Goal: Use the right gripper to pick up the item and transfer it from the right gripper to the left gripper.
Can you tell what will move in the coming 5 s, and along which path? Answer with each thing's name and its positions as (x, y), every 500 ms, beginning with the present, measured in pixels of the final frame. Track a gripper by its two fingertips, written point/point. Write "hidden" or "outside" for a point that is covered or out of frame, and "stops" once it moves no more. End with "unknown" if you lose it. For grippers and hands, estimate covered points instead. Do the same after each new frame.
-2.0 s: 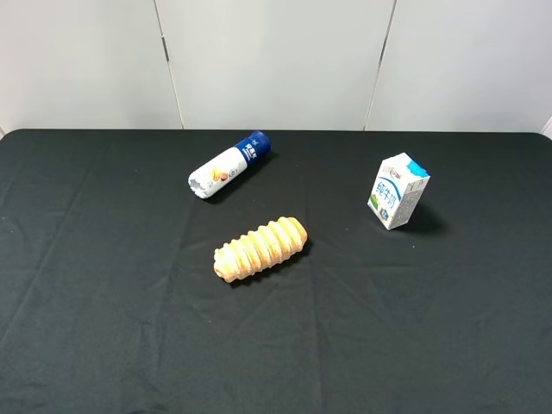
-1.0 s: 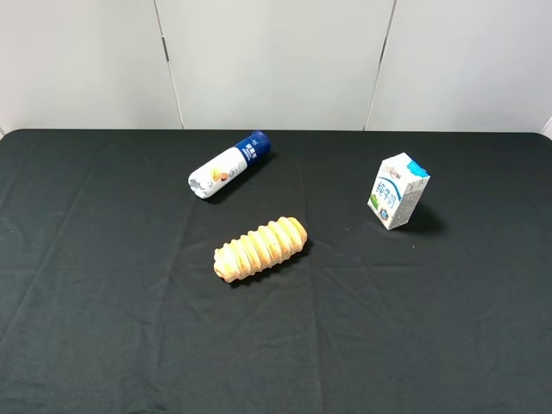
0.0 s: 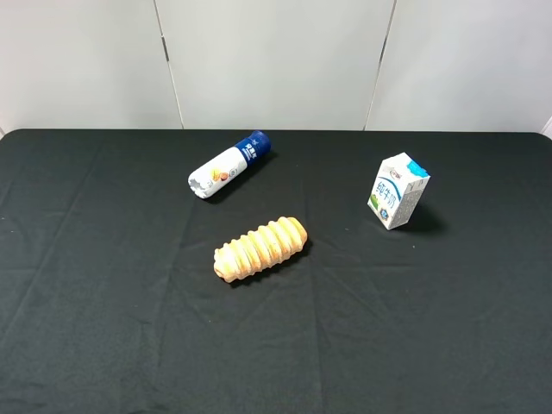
white and blue milk carton: (398, 191) (398, 191) (398, 191) (398, 191) (398, 191) (398, 191) (398, 191) (398, 191) (398, 191) (400, 188) (406, 175)
right gripper: outside (448, 141)/(512, 108) (419, 145)/(479, 113) (391, 154)/(445, 125) (390, 166)/(443, 142) (379, 175)/(429, 152) (380, 187)/(428, 165) (376, 195)/(423, 173) (379, 196)/(418, 177) (390, 189)/(412, 175) (395, 173)/(419, 159)

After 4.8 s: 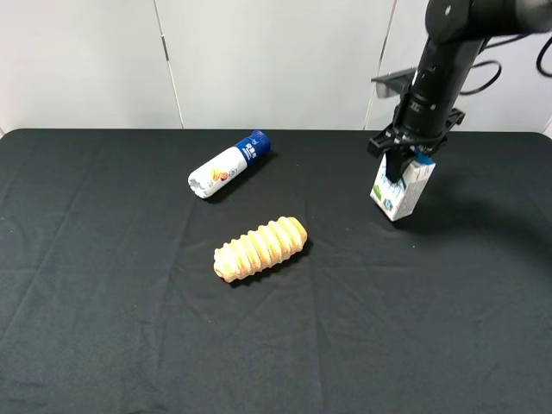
white and blue milk carton: (403, 182) (410, 165) (407, 134) (381, 118) (343, 113) (283, 130) (260, 125) (247, 111) (245, 127) (246, 131) (248, 127)
right gripper: (392, 180)/(416, 166) (399, 161)/(424, 148) (395, 132)/(420, 119) (369, 114)/(393, 102) (330, 109)/(351, 98) (273, 131)/(291, 113) (251, 130)/(268, 109) (238, 117)/(254, 96) (237, 133)/(251, 112) (241, 138)/(253, 115) (246, 133)/(256, 109)

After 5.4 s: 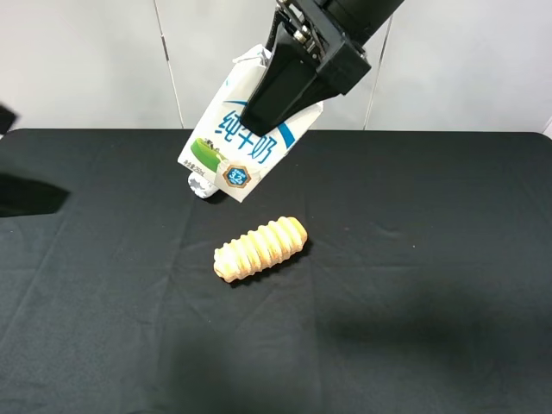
white and blue milk carton: (250, 123) (243, 119) (240, 117) (231, 107) (225, 100) (225, 100) (226, 99) (227, 111) (228, 116) stops
right gripper: (250, 130)/(258, 104) (246, 128)/(251, 100) (241, 127)/(246, 96) (230, 121)/(236, 89) (223, 116)/(229, 84) (223, 117)/(230, 84) (223, 116)/(230, 84) (215, 120)/(211, 57) (247, 119)/(231, 39) (297, 100)/(278, 21) (348, 76)/(328, 0)
left gripper: (64, 202)/(12, 123) (169, 208)/(131, 138) (215, 181)/(179, 116) (231, 174)/(187, 97) (219, 191)/(178, 102) (210, 183)/(184, 120) (207, 173)/(189, 125) (206, 180)/(188, 132) stops

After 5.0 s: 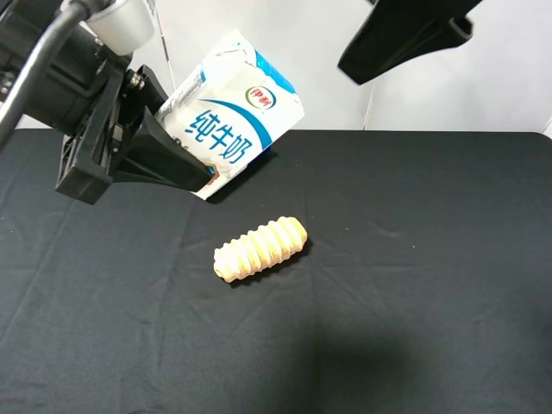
white and blue milk carton: (228, 116) (228, 116) (228, 116) (228, 116) (228, 116) (228, 116) (228, 116) (222, 101) (183, 94) (112, 96) (67, 115)
right gripper: (348, 76)/(328, 0) (390, 66)/(373, 0) outside outside outside outside outside outside outside outside outside
left gripper: (205, 183)/(188, 135) (205, 183)/(188, 135) (205, 183)/(188, 135) (205, 183)/(188, 135) (205, 183)/(188, 135) (205, 183)/(188, 135) (205, 183)/(188, 135) (205, 167)/(185, 124) (177, 153)/(149, 121) (115, 144)/(81, 123) (76, 156)/(39, 142)

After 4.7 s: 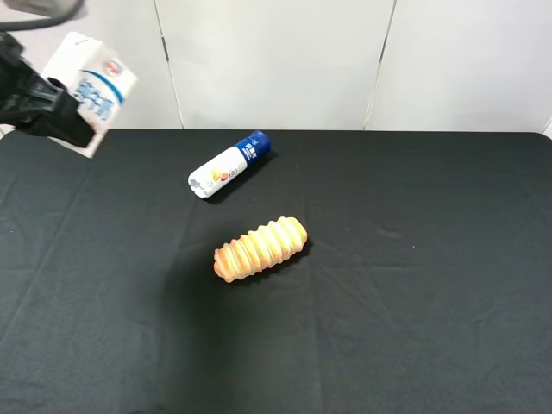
white and blue milk carton: (85, 95) (58, 127) (62, 155) (79, 186) (84, 194) (93, 210) stops
left gripper: (91, 141)/(53, 122) (68, 165)/(31, 153) (73, 187)/(37, 180) (89, 214)/(56, 209) (93, 221)/(61, 217) (110, 216)/(52, 211) (111, 213)/(48, 208) (88, 176)/(15, 172) outside outside outside

